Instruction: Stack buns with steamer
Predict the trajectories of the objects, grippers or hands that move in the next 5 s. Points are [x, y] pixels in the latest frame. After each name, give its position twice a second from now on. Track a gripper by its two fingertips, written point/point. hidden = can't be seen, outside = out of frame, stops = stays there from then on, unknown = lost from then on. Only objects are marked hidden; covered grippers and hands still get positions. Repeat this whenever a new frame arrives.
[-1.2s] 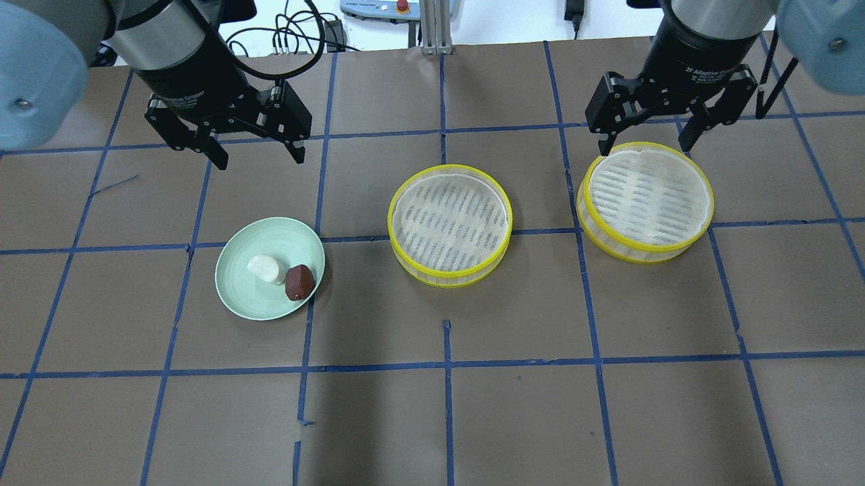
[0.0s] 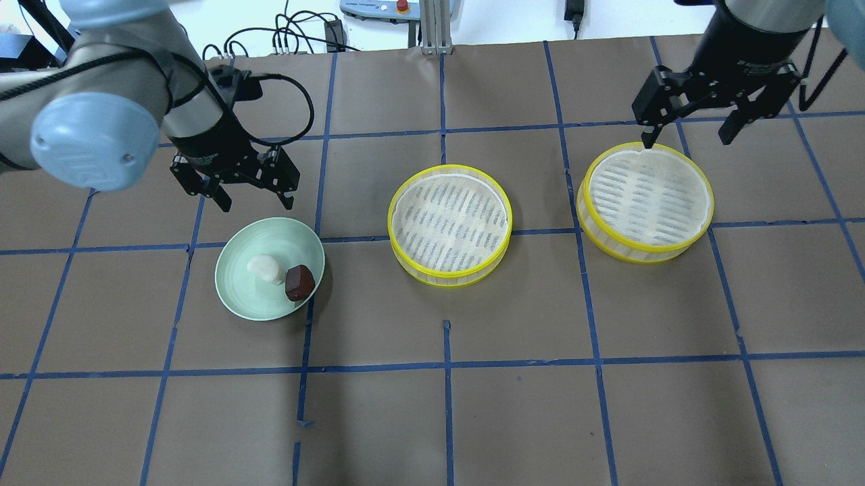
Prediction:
white bun: [265, 269] [265, 269] [265, 269] [276, 248] [331, 219] [431, 203] [442, 223] [452, 242] [454, 246] [454, 246] hidden
brown bun: [300, 282] [300, 282] [300, 282] [300, 282] [300, 282] [300, 282] [300, 282] [300, 282] [300, 282] [298, 280] [302, 257]
yellow-rimmed steamer basket: [646, 201] [646, 201] [646, 201] [646, 201] [646, 201] [646, 201] [642, 183] [639, 166] [540, 157] [460, 181] [450, 198]
robot's left gripper: [231, 204]/[288, 202] [241, 237]/[287, 244] [246, 263]/[286, 269] [257, 252]/[270, 253] [316, 215]/[323, 210] [421, 208]/[430, 194] [425, 218]/[452, 176] [339, 227]/[383, 203] [278, 271]/[323, 260] [284, 285]/[316, 280] [290, 261]/[297, 260]
robot's right gripper: [642, 144]/[713, 141] [692, 137]/[756, 136] [693, 151]/[749, 148] [681, 166]/[732, 162] [684, 192]/[732, 189] [692, 205]/[721, 205] [706, 200]/[711, 200] [705, 167]/[709, 167] [602, 157]/[607, 158] [517, 194]/[522, 195] [512, 209]/[517, 210]

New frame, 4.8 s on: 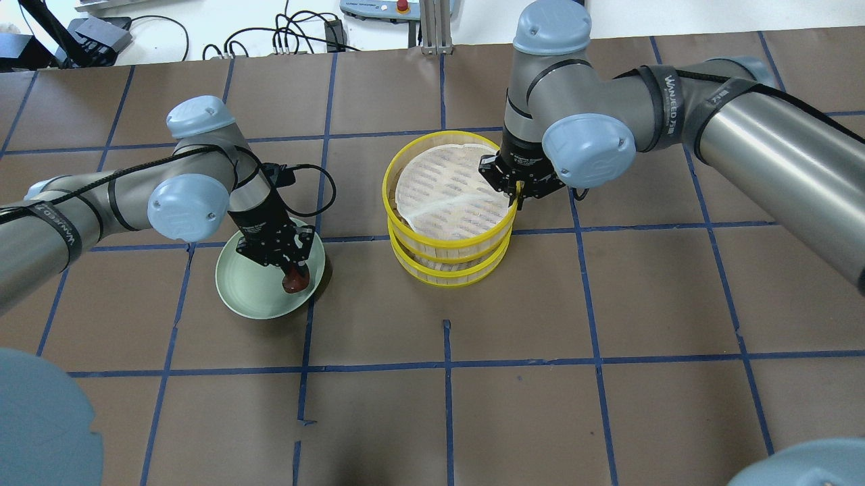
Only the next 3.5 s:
brown bun: [295, 277] [317, 220] [345, 178] [418, 167] [422, 176] [446, 183] stops
robot's left gripper: [292, 275]/[304, 273] [295, 221]/[299, 220] [367, 171]/[370, 167] [419, 177]/[431, 152] [407, 170]/[432, 119] [382, 165]/[415, 116] [228, 165]/[298, 148] [199, 159]/[275, 153]
robot's right gripper: [513, 206]/[517, 206] [510, 213]/[515, 214] [513, 219]/[518, 220] [508, 213]/[527, 216] [549, 151]/[608, 156] [592, 137]/[666, 140] [589, 152]/[663, 150] [594, 146]/[667, 141]

